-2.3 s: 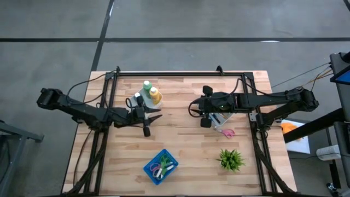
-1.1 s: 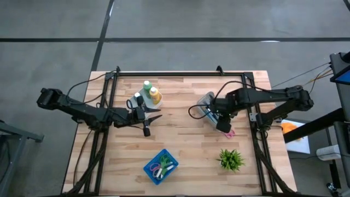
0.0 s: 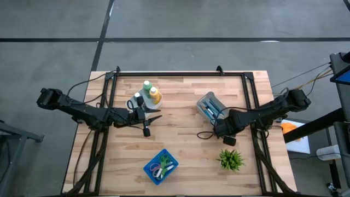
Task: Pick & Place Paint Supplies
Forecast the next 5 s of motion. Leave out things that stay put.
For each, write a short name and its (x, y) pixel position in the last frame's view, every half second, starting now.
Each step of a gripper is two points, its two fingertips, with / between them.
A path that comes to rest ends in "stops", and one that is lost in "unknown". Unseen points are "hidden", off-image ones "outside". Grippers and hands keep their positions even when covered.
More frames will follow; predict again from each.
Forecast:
robot's right gripper: (229, 131)/(230, 126) (231, 133)/(233, 128) (228, 134)/(230, 130) (217, 139)/(219, 135) (208, 144)/(210, 140) (211, 146)/(212, 142) (215, 147)/(216, 143) (209, 148)/(210, 143) (192, 151)/(191, 146) (183, 140)/(183, 135) (189, 129)/(190, 124)

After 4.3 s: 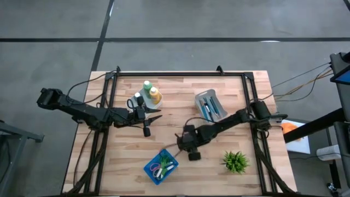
robot's left gripper: (161, 111)/(162, 116) (161, 111)/(162, 116) (161, 111)/(162, 116) (161, 111)/(162, 116) (161, 111)/(162, 116) (161, 111)/(162, 116) (168, 113)/(168, 118) (183, 122)/(183, 126) (190, 135)/(190, 139) (192, 138)/(192, 142) (192, 138)/(191, 142)
robot's right gripper: (186, 146)/(186, 141) (189, 135)/(189, 130) (193, 127)/(193, 121) (211, 117)/(212, 111) (220, 115)/(221, 110) stops

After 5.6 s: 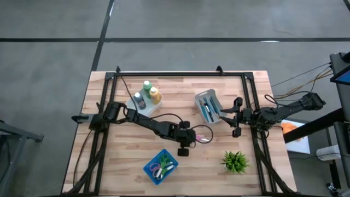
pink scissors: (197, 138) (197, 136) (195, 133) (190, 131) (183, 130) (171, 144) (163, 159) (159, 165) stops
robot's left gripper: (191, 138)/(191, 142) (191, 140)/(191, 140) (190, 138)/(190, 138) (189, 134)/(189, 134) (181, 135)/(181, 135) (165, 153)/(165, 153) (161, 169)/(161, 169) (160, 171)/(160, 171) (159, 171)/(161, 173) (159, 171)/(162, 175) (166, 156)/(168, 161)

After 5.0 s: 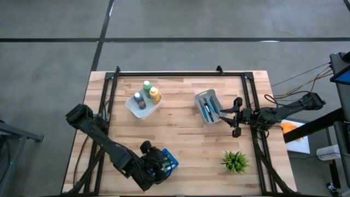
robot's left gripper: (166, 156)/(168, 161) (173, 150)/(173, 150) (171, 143)/(171, 143) (149, 132)/(149, 132) (132, 136)/(132, 136) stops
robot's right gripper: (219, 117)/(220, 111) (219, 117)/(220, 111) (219, 117)/(220, 111) (219, 117)/(220, 111) (219, 117)/(220, 111) (219, 117)/(219, 111) (219, 117)/(219, 112) (219, 117)/(219, 111) (218, 117)/(220, 112) (221, 125)/(221, 119) (228, 125)/(228, 119)

